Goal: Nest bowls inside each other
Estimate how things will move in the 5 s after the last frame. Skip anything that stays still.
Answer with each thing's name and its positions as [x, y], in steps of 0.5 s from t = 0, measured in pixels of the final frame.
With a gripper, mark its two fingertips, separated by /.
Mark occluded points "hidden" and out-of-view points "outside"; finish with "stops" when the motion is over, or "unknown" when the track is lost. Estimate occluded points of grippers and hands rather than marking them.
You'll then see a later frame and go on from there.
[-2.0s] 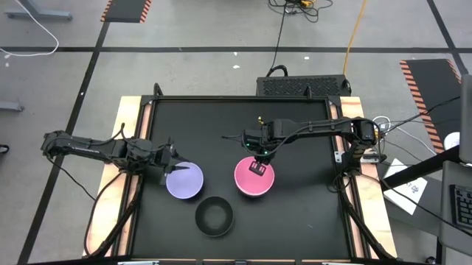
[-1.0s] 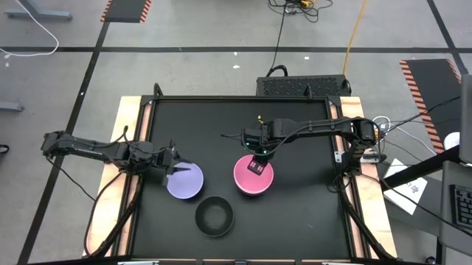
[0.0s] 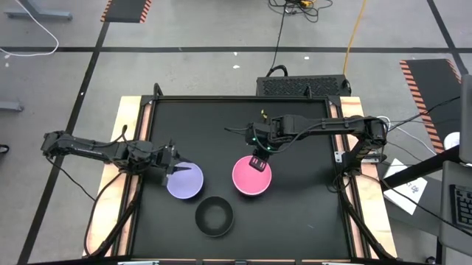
left gripper: [192, 163]/[191, 169] [193, 163]/[191, 169] [193, 163]/[192, 169] [193, 163]/[192, 169] [193, 163]/[192, 169] [193, 162]/[192, 168] [182, 144]/[182, 151] [174, 141]/[174, 148] [173, 146]/[173, 152] [175, 153]/[174, 159] [178, 158]/[176, 165]
right gripper: [258, 153]/[259, 160] [259, 153]/[260, 160] [259, 152]/[261, 161] [258, 145]/[260, 152] [264, 144]/[265, 150] [278, 147]/[278, 153] [283, 150]/[283, 156] [284, 152]/[284, 157] stops

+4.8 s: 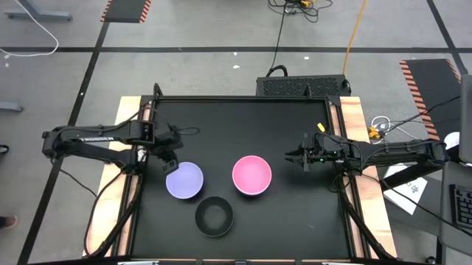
lavender bowl: [184, 180] [184, 180] [185, 180] [188, 177] [192, 174] [198, 172] [216, 173] [235, 174] [247, 172] [253, 171] [245, 172]
left gripper: [177, 158]/[176, 163] [179, 159]/[178, 167] [182, 159]/[180, 169] [185, 158]/[183, 165] [188, 156]/[187, 161] [194, 154]/[193, 158] [213, 153]/[212, 157] [231, 153]/[231, 156] [244, 151]/[244, 155] [250, 151]/[249, 154] [243, 152]/[243, 156]

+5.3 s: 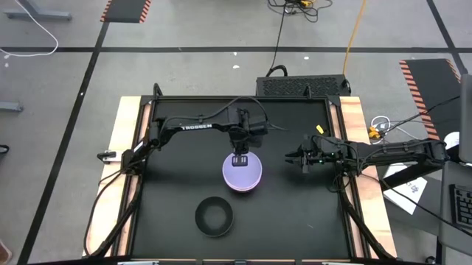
pink bowl: [243, 174] [242, 180] [242, 183] [243, 186] [244, 183] [245, 177] [246, 174] [245, 180] [244, 187] stops
lavender bowl: [242, 171] [242, 177] [242, 180] [243, 183] [244, 180] [245, 174] [246, 171] [245, 178] [244, 184] stops
left gripper: [241, 151]/[241, 155] [240, 158]/[240, 161] [241, 160]/[241, 164] [241, 164]/[241, 168] [242, 162]/[242, 165] [243, 157]/[243, 161] [243, 157]/[243, 161] [243, 161]/[242, 167] [237, 159]/[234, 173] [210, 144]/[204, 164] [201, 151]/[201, 167]

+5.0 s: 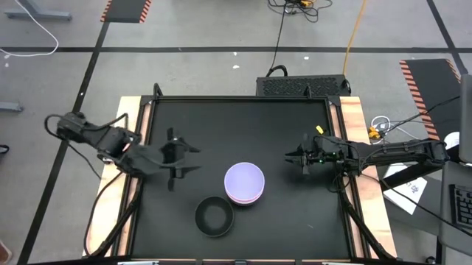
left gripper: [201, 151]/[201, 167] [192, 155]/[193, 169] [189, 151]/[190, 165] stops
right gripper: [285, 154]/[285, 160] [282, 155]/[284, 161] [271, 167]/[274, 174] [262, 178]/[266, 186] [257, 189]/[262, 196] [249, 203]/[255, 212] [234, 210]/[243, 222] [224, 212]/[234, 227] [222, 212]/[232, 227] stops

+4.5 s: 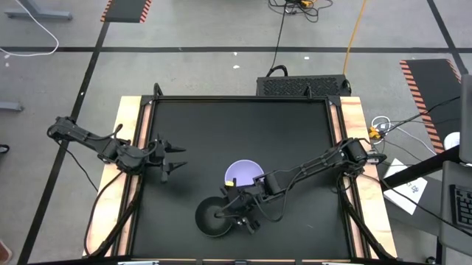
black bowl: [214, 216] [214, 216] [214, 215] [214, 213] [214, 210] [220, 195] [228, 177] [237, 163] [244, 168] [246, 175] [245, 177]
right gripper: [220, 211]/[230, 227] [220, 210]/[230, 224] [221, 209]/[230, 222] [224, 210]/[231, 219] [226, 211]/[231, 217] [233, 198]/[237, 203] [241, 182]/[245, 187] [249, 171]/[252, 176] [253, 177]/[256, 182] [254, 184]/[258, 190] [253, 186]/[257, 191]

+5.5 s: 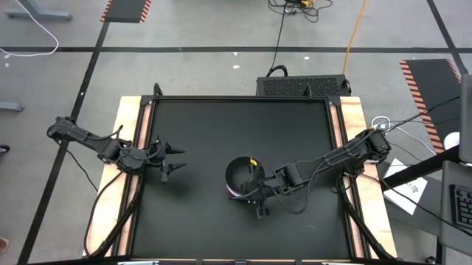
right gripper: [253, 186]/[257, 191] [253, 186]/[257, 191] [253, 186]/[257, 191] [253, 186]/[257, 192] [250, 181]/[257, 193] [247, 171]/[253, 184] [244, 160]/[249, 174] [244, 157]/[247, 171] [245, 157]/[248, 171] [250, 157]/[253, 171] [260, 159]/[263, 174]

